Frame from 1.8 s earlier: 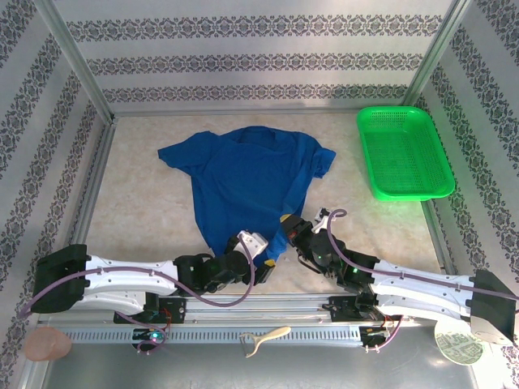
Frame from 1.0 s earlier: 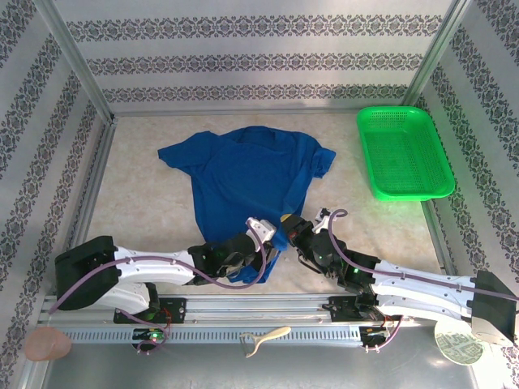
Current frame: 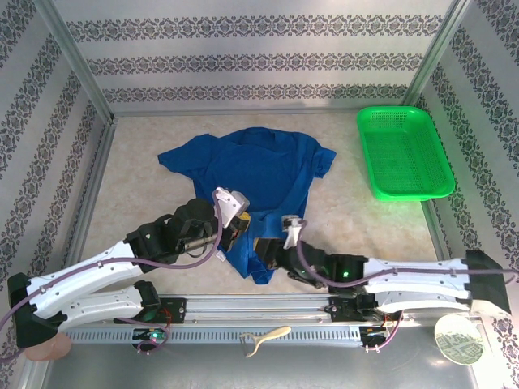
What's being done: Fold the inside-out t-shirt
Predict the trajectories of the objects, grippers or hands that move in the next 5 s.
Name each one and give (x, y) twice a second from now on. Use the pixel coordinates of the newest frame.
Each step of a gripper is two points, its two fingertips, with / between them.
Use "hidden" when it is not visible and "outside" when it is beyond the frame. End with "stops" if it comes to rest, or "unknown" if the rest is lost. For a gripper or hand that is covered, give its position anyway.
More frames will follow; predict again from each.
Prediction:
robot's left gripper: (249, 218)/(249, 218) (248, 220)/(248, 220) (244, 222)/(244, 222) (244, 222)/(244, 223) (249, 220)/(249, 221) (246, 220)/(246, 220) (240, 222)/(241, 223) (235, 215)/(244, 227) (208, 226)/(233, 245) (218, 226)/(241, 245) (222, 215)/(242, 230)
robot's right gripper: (255, 240)/(259, 240) (242, 236)/(242, 236) (249, 229)/(249, 229) (249, 224)/(249, 224) (235, 246)/(235, 246) (246, 228)/(246, 228) (247, 224)/(247, 224) (247, 227)/(247, 227) (253, 231)/(253, 231) (256, 229)/(256, 229) (258, 230)/(258, 230)

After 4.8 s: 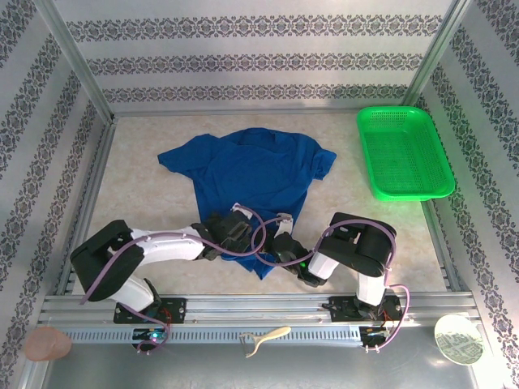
blue t-shirt: (249, 188) (249, 188) (248, 187) (247, 186) (247, 186) (247, 187) (245, 192) (243, 198) (245, 207) (251, 216) (251, 216)
robot's left gripper: (220, 220)/(243, 238) (236, 218)/(236, 218) (247, 203)/(247, 203) (250, 213)/(250, 213) (250, 215)/(250, 216) (249, 215)/(249, 216) (256, 211)/(256, 211) (251, 210)/(251, 210) (251, 213)/(251, 213) stops
robot's right gripper: (258, 230)/(258, 230) (258, 230)/(258, 230) (250, 232)/(250, 232) (237, 219)/(238, 219) (255, 218)/(256, 218) (243, 205)/(243, 205) (240, 213)/(240, 213) (245, 219)/(246, 219) (250, 229)/(250, 228) (258, 241)/(258, 241) (258, 235)/(258, 235)

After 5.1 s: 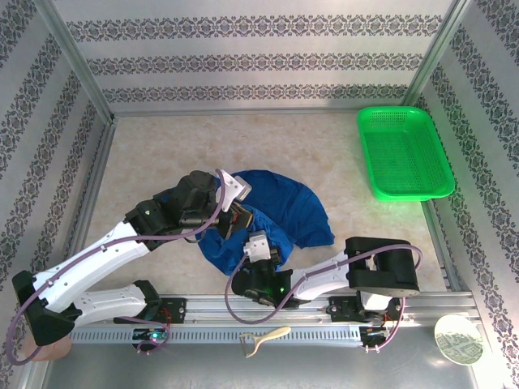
blue t-shirt: (251, 216) (251, 214) (255, 213) (255, 213) (255, 212) (256, 210) (257, 208) (252, 213) (259, 212) (267, 216) (264, 211)
robot's left gripper: (252, 216)/(252, 216) (254, 220)/(254, 220) (250, 223)/(250, 223) (239, 216)/(240, 217) (238, 214)/(238, 214) (251, 208)/(252, 208) (250, 214)/(250, 215) (290, 221)/(290, 221) (313, 248)/(313, 248) (321, 246)/(321, 246) (310, 233)/(310, 233)
robot's right gripper: (257, 232)/(258, 232) (253, 214)/(254, 214) (260, 216)/(261, 216) (255, 217)/(256, 217) (246, 218)/(246, 218) (233, 211)/(233, 211) (262, 206)/(262, 206) (241, 214)/(241, 214) (246, 201)/(263, 205) (253, 193)/(275, 200) (255, 201)/(281, 204)

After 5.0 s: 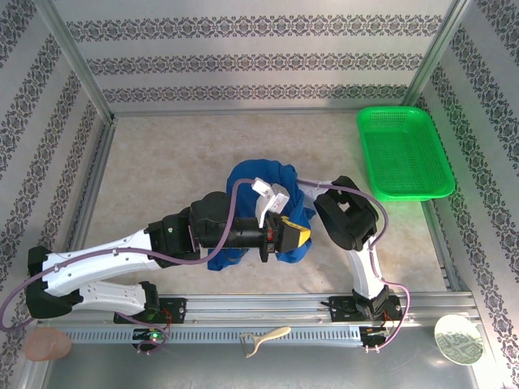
blue t-shirt: (264, 211) (261, 208) (261, 199) (272, 197) (278, 200) (280, 201) (281, 201) (277, 196) (265, 185) (264, 186) (268, 193)
robot's left gripper: (310, 233)/(310, 233) (296, 218)/(297, 218) (206, 154)/(206, 153) (212, 175)/(221, 166) (250, 182)/(264, 185) (239, 216)/(259, 217) (234, 168)/(253, 171) (269, 176)/(269, 176) (244, 124)/(247, 125) (229, 198)/(249, 201) (244, 180)/(266, 185)
robot's right gripper: (255, 201)/(281, 204) (265, 207)/(266, 207) (264, 201)/(264, 201) (270, 168)/(271, 168) (265, 153)/(265, 153) (276, 117)/(277, 117) (280, 131)/(280, 131) (284, 134)/(284, 134) (312, 101)/(312, 101) (285, 136)/(285, 136) (288, 139)/(288, 139)

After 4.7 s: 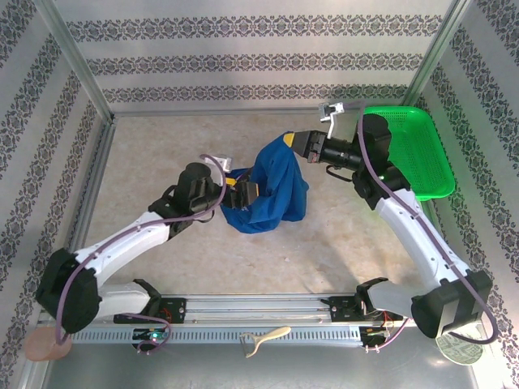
blue t-shirt: (268, 190) (268, 195) (264, 198) (258, 200) (256, 202) (257, 196) (262, 200) (265, 207) (263, 207) (258, 207) (255, 207)
robot's left gripper: (236, 182)/(257, 187) (258, 171)/(273, 176) (256, 161)/(256, 161) (258, 163)/(258, 164) (258, 168)/(258, 168) (241, 158)/(241, 158) (222, 154)/(230, 153) (242, 192)/(257, 193) (254, 206)/(267, 206) (246, 182)/(246, 182) (249, 188)/(249, 188)
robot's right gripper: (285, 138)/(285, 138) (290, 147)/(290, 147) (312, 165)/(321, 171) (280, 205)/(296, 199) (264, 190)/(279, 186) (275, 176)/(275, 176) (274, 157)/(274, 157) (272, 168)/(273, 168) (273, 167)/(273, 167) (298, 202)/(305, 204) (272, 199)/(291, 195)

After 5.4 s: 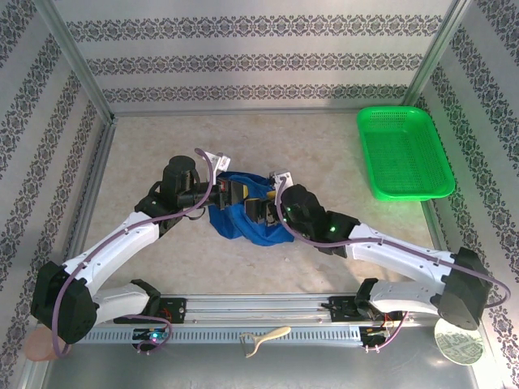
robot's left gripper: (249, 189)/(250, 189) (238, 181)/(239, 181) (227, 186)/(235, 187) (240, 189)/(254, 191) (248, 200)/(263, 200) (255, 188)/(256, 188) (254, 189)/(254, 190) (255, 190)/(255, 190) (253, 189)/(253, 189) (240, 180)/(250, 183) (246, 193)/(259, 202)
robot's right gripper: (248, 200)/(267, 195) (260, 185)/(260, 185) (269, 178)/(269, 178) (270, 174)/(270, 174) (266, 175)/(266, 175) (287, 185)/(294, 189) (281, 196)/(293, 194) (256, 193)/(267, 188) (265, 183)/(265, 183) (269, 155)/(269, 155) (268, 167)/(268, 167)

